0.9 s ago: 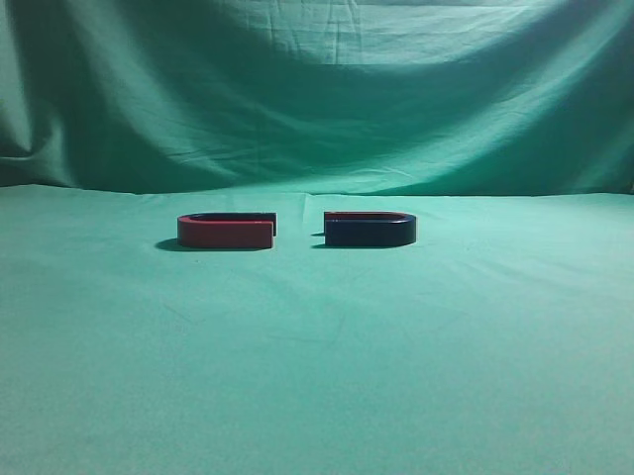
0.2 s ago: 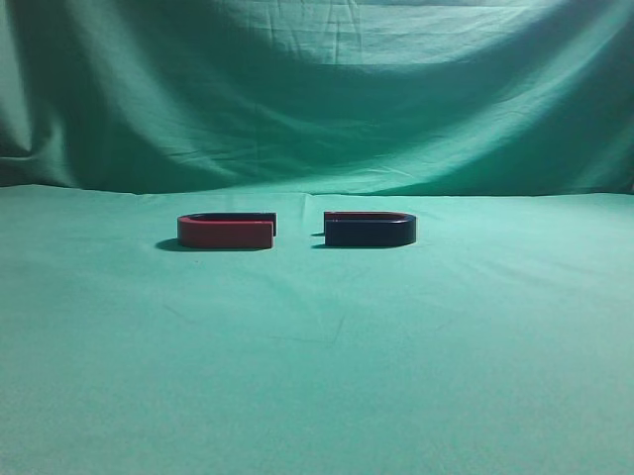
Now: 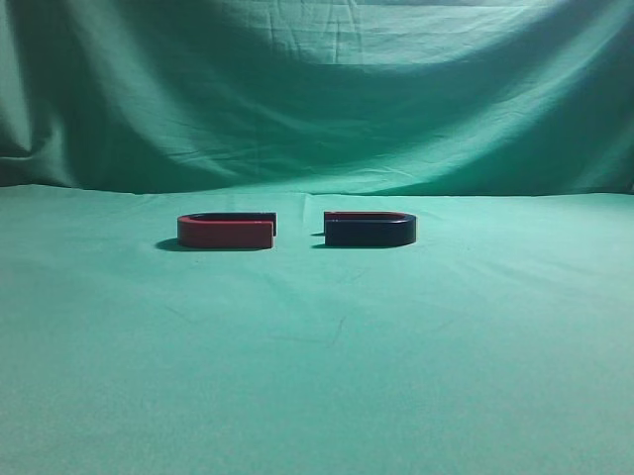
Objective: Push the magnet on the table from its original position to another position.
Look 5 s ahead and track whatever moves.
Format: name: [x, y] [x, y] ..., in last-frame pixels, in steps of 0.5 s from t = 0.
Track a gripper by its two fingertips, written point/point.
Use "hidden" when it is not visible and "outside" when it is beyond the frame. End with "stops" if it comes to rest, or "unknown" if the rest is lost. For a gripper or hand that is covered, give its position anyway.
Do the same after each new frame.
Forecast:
horseshoe magnet with dark blue front: [371, 229] [371, 229] [371, 229] [371, 229] [371, 229] [371, 229] [370, 228] [366, 228] [340, 228] [321, 229] [320, 229]
robot's right gripper: outside outside outside outside outside [470, 88]/[470, 88] [429, 191]/[429, 191] [425, 227]/[425, 227] [397, 226]/[397, 226] [380, 224]/[380, 224] [390, 91]/[390, 91]

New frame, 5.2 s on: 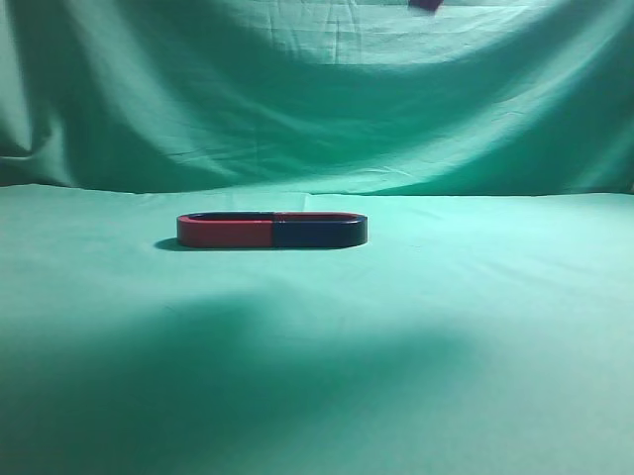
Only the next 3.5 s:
robot's right gripper: [419, 19]/[419, 19] outside outside stops

